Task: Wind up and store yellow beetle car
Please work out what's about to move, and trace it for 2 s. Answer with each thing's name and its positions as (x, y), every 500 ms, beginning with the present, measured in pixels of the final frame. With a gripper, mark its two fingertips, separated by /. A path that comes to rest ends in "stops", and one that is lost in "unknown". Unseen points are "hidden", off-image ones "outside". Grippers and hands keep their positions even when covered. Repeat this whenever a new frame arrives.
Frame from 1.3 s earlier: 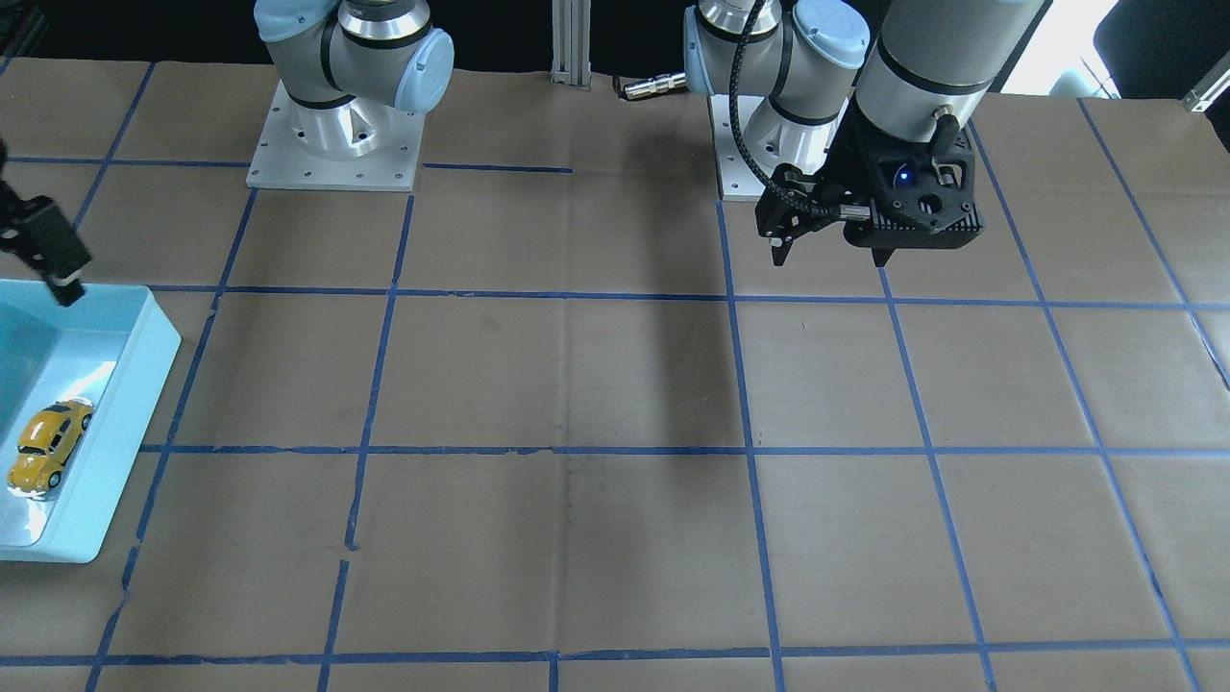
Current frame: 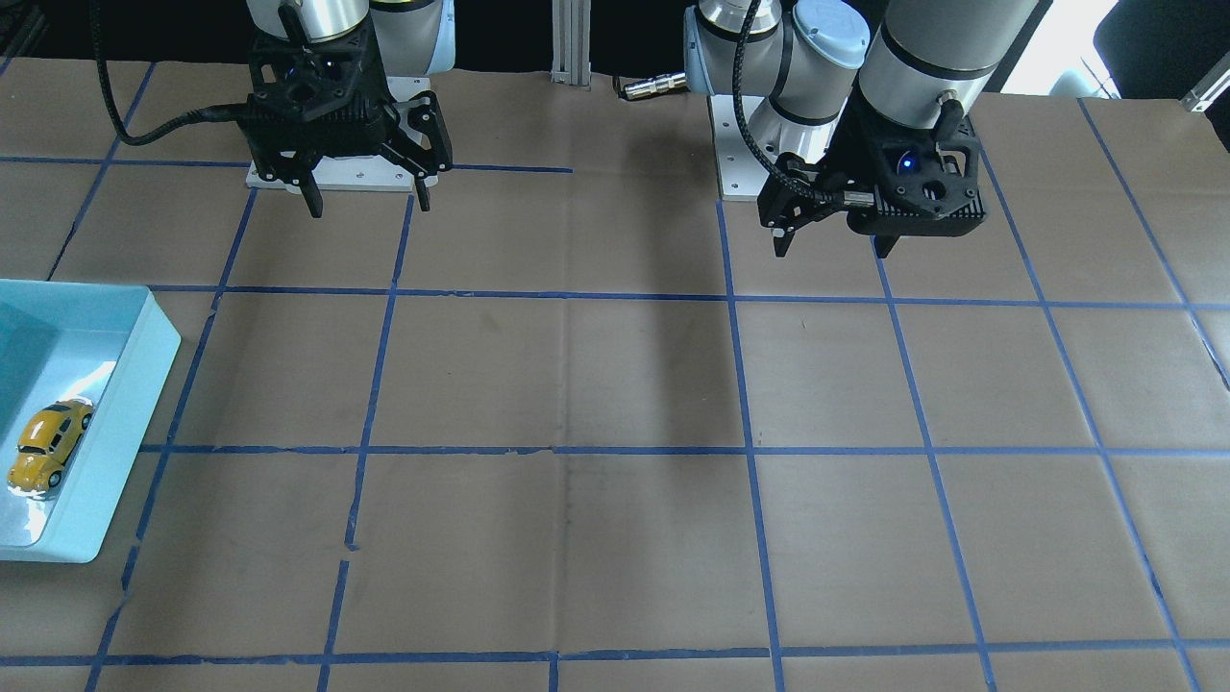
robot's right gripper: (419, 207)/(320, 213) (349, 246)/(243, 250) (324, 245)/(219, 246) stops

